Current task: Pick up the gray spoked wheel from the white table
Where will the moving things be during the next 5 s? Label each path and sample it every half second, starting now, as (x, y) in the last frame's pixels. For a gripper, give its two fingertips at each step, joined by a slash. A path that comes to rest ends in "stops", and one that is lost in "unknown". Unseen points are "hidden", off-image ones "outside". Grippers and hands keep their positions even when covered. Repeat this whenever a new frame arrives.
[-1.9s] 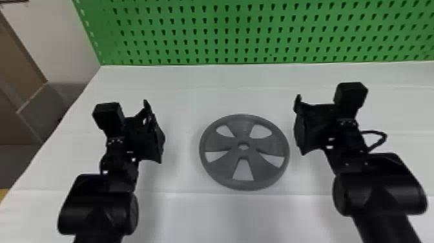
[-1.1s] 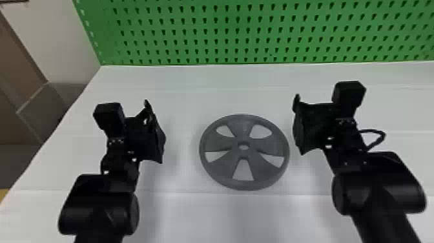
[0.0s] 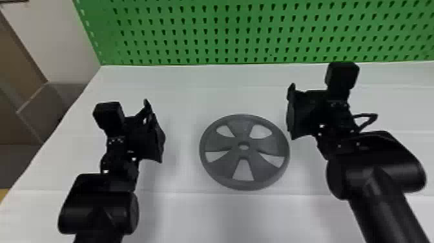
robot's left gripper: (125, 105)/(149, 102) (126, 104)/(150, 102) (126, 104)/(150, 102) (126, 104)/(150, 102) (130, 102)/(153, 101) (133, 100)/(157, 99) (134, 99)/(157, 98) (134, 98)/(158, 98) (134, 98)/(158, 98) (136, 98)/(160, 98) (138, 97)/(162, 98)
robot's right gripper: (296, 86)/(336, 86) (293, 81)/(331, 81) (285, 92)/(320, 92) (291, 109)/(324, 109) (296, 123)/(330, 124) (294, 137)/(327, 140) (298, 139)/(331, 141) (298, 138)/(331, 140) (295, 141)/(328, 143) (283, 137)/(317, 143) (275, 138)/(308, 146)

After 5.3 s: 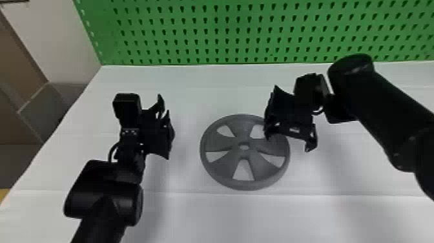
robot's right gripper: (272, 142)/(306, 151) (268, 148)/(301, 159) (276, 149)/(309, 159) (277, 147)/(310, 158) (275, 149)/(308, 159) (273, 150)/(306, 161) (269, 156)/(302, 168) (271, 158)/(304, 170) (273, 158)/(305, 170) (273, 158)/(305, 170) (277, 162)/(301, 171)

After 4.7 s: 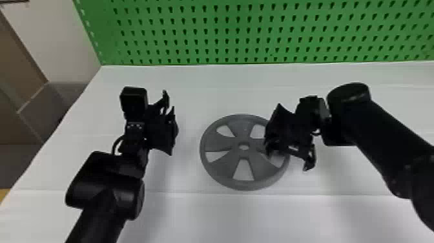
gray spoked wheel: (244, 151) (245, 150) (246, 150) (246, 150) (246, 143) (251, 123) (258, 97) (264, 71) (270, 64) (271, 68) (273, 73)
robot's left gripper: (144, 91)/(167, 94) (144, 92)/(168, 94) (144, 92)/(168, 94) (144, 92)/(168, 94) (143, 92)/(167, 94) (141, 94)/(165, 96) (137, 94)/(161, 96) (133, 94)/(157, 95) (125, 93)/(149, 93) (124, 94)/(148, 94) (127, 96)/(152, 95)
robot's right gripper: (273, 158)/(305, 170) (280, 164)/(298, 170) (287, 165)/(291, 166) (287, 164)/(290, 165) (287, 160)/(290, 160) (294, 139)/(297, 140) (302, 112)/(305, 113) (300, 88)/(303, 90) (312, 75)/(315, 76) (315, 71)/(319, 71) (318, 78)/(321, 78)

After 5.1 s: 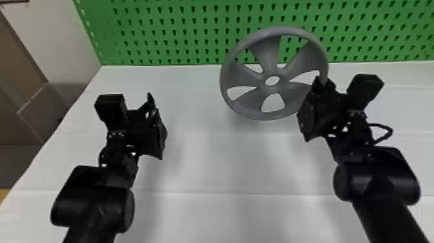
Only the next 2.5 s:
gray spoked wheel: (274, 74) (273, 78) (271, 81) (273, 83) (270, 83) (268, 83)
robot's right gripper: (318, 78)/(322, 78) (316, 83)/(320, 83) (317, 84)/(321, 84) (319, 88)/(323, 88) (316, 88)/(320, 88) (314, 87)/(318, 87)

